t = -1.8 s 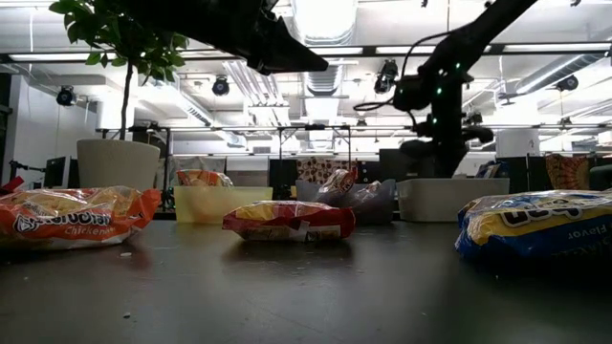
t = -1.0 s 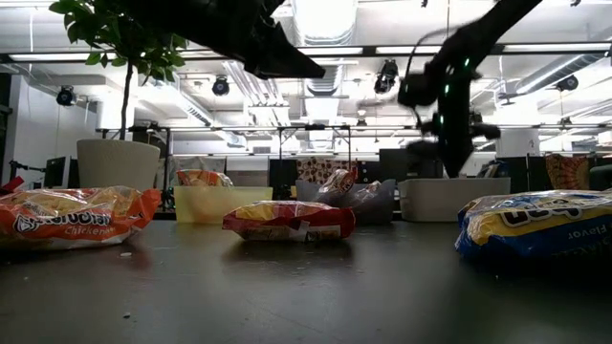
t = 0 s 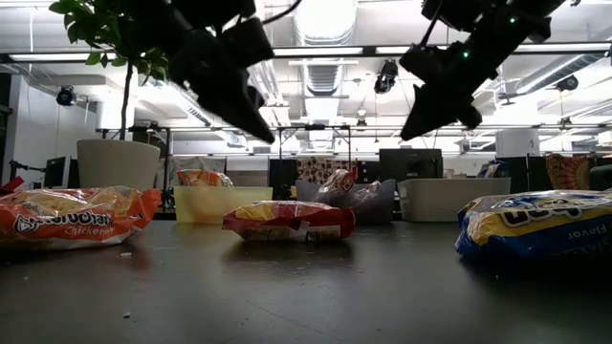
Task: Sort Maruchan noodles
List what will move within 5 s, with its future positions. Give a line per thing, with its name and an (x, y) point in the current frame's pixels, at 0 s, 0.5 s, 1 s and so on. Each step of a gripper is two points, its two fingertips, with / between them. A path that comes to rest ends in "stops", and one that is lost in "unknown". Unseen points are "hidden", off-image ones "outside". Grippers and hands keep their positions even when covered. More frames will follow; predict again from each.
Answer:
orange ramen packet: (75, 218) (75, 218) (75, 218) (77, 218) (111, 213) (174, 202) (195, 197) (207, 183) (233, 146) (260, 141) (262, 161)
left gripper: (274, 140)/(271, 143) (221, 178)/(227, 176) (122, 186)/(151, 192) (115, 196)/(147, 197) (151, 197)/(166, 189) (209, 172)/(215, 165) (225, 156)/(230, 150) (232, 105)/(236, 100) (225, 25)/(228, 21) (222, 19)/(225, 15) (221, 27)/(224, 24)
right gripper: (401, 136)/(404, 140) (363, 155)/(374, 165) (345, 148)/(362, 166) (339, 138)/(356, 161) (311, 131)/(328, 156) (263, 144)/(283, 165) (229, 164)/(256, 176) (220, 162)/(242, 167) (244, 130)/(256, 133) (265, 128)/(274, 129) (263, 147)/(273, 147)

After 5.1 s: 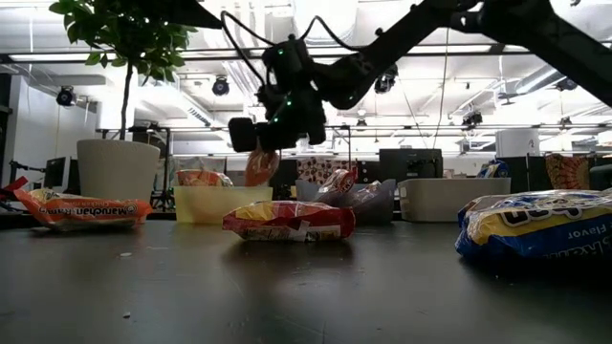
orange ramen packet: (261, 166) (261, 183) (261, 182) (260, 181) (260, 181) (260, 181) (260, 181) (259, 184) stops
left gripper: (221, 29)/(224, 25) (221, 32)/(224, 29) (221, 34)/(223, 30) (221, 35)/(223, 32) (229, 47)/(232, 43) (250, 73)/(253, 70) (265, 101)/(271, 98) (253, 140)/(270, 136) (249, 157)/(267, 152) (251, 158)/(264, 153) (252, 159)/(260, 153)
right gripper: (262, 152)/(272, 151) (264, 164)/(274, 162) (262, 156)/(276, 152) (260, 147)/(279, 141) (265, 137)/(285, 134) (283, 124)/(297, 131) (297, 115)/(308, 131) (302, 126)/(315, 139) (312, 137)/(326, 149) (325, 149)/(340, 161) (337, 161)/(353, 172)

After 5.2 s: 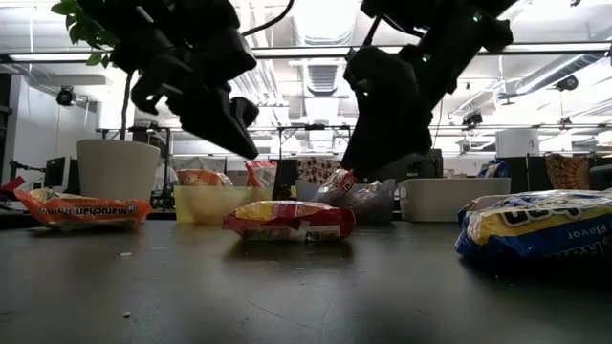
red ramen packet: (290, 221) (285, 217) (281, 213) (279, 211) (281, 209) (285, 203) (295, 188) (340, 143) (389, 115) (408, 131) (416, 142)
left gripper: (252, 160)/(258, 154) (245, 186)/(253, 180) (239, 212)/(249, 207) (237, 217)/(248, 212) (240, 216)/(251, 211) (248, 196)/(256, 191) (258, 152)/(264, 147) (282, 84)/(285, 80) (310, 70)/(313, 66) (345, 118)/(348, 114) (357, 168)/(362, 164)
right gripper: (342, 166)/(359, 177) (335, 169)/(358, 190) (328, 172)/(358, 203) (301, 182)/(335, 215) (276, 188)/(311, 216) (275, 183)/(303, 205) (285, 166)/(304, 183) (330, 122)/(346, 133) (381, 95)/(395, 99) (400, 110)/(414, 110) (406, 120)/(421, 120)

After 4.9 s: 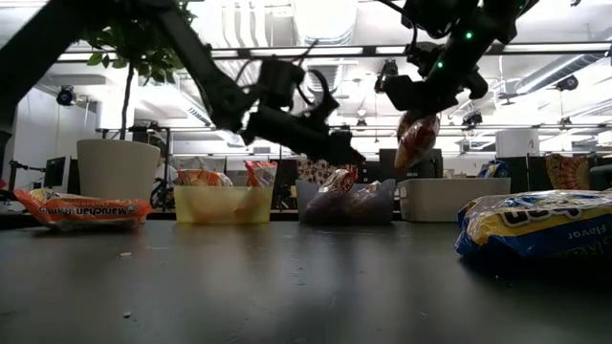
red ramen packet: (416, 141) (416, 143) (408, 140) (383, 141) (357, 160) (345, 182) (343, 190) (344, 188) (346, 186) (341, 193) (339, 193)
red ramen packet: (331, 193) (328, 196) (323, 196) (317, 192) (312, 190) stops
left gripper: (361, 162)/(365, 159) (343, 181)/(350, 179) (334, 182)/(340, 179) (324, 174)/(331, 171) (311, 169)/(317, 167) (309, 167)/(315, 165) (308, 168)/(313, 166) (306, 165)/(312, 163) (304, 162)/(311, 161) (305, 163)/(312, 161) (304, 148)/(319, 142)
right gripper: (406, 119)/(421, 119) (406, 121)/(421, 121) (399, 119)/(413, 119) (377, 122)/(391, 122) (353, 142)/(367, 142) (343, 162)/(358, 162) (339, 169)/(355, 168) (342, 168)/(361, 166) (344, 166)/(367, 163) (334, 173)/(353, 175) (335, 154)/(346, 155)

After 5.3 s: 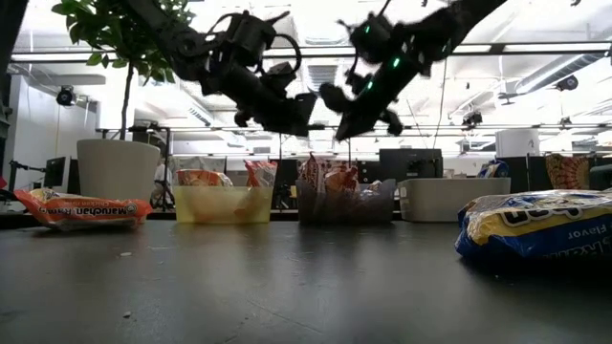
blue ramen packet: hidden hidden hidden hidden hidden (500, 202) (427, 213) stops
left gripper: (304, 136)/(324, 127) (328, 112)/(332, 108) (303, 68)/(305, 63) (285, 78)/(287, 74) (287, 76)/(290, 71) (290, 73)/(292, 67) (298, 81)/(301, 76) (345, 125)/(347, 119) (360, 138)/(362, 133) (373, 151)/(376, 145) (391, 187)/(394, 181)
right gripper: (337, 139)/(342, 139) (386, 122)/(390, 124) (524, 167)/(530, 167) (543, 205)/(551, 205) (538, 203)/(546, 203) (474, 209)/(482, 209) (409, 169)/(415, 170) (457, 183)/(464, 184) (443, 181)/(449, 184) (430, 181)/(437, 184) (431, 181)/(443, 188)

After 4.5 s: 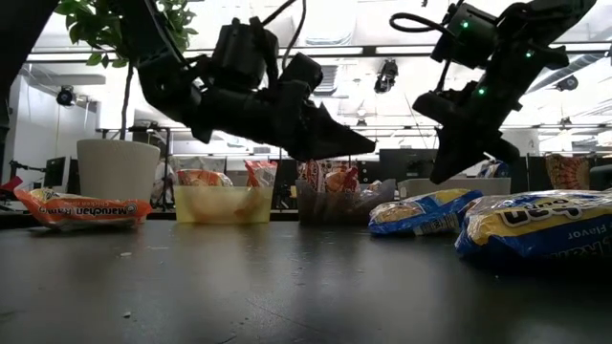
blue ramen packet: (427, 213) (427, 213) (427, 213) (427, 213) (427, 213) (426, 212) (424, 207) (414, 185) (388, 135) (431, 137) (452, 174)
left gripper: (373, 151)/(376, 145) (391, 187)/(394, 181) (390, 202)/(393, 196) (392, 216)/(395, 211) (392, 220)/(396, 214) (393, 220)/(397, 215) (393, 215)/(397, 210) (395, 191)/(398, 185) (373, 120)/(376, 115) (348, 53)/(350, 37) (341, 54)/(341, 38)
right gripper: (430, 181)/(437, 184) (431, 181)/(443, 188) (427, 182)/(453, 197) (420, 190)/(454, 213) (405, 197)/(445, 220) (406, 196)/(436, 217) (407, 188)/(431, 208) (397, 157)/(418, 176) (390, 103)/(403, 116) (424, 106)/(436, 107) (422, 127)/(444, 122)

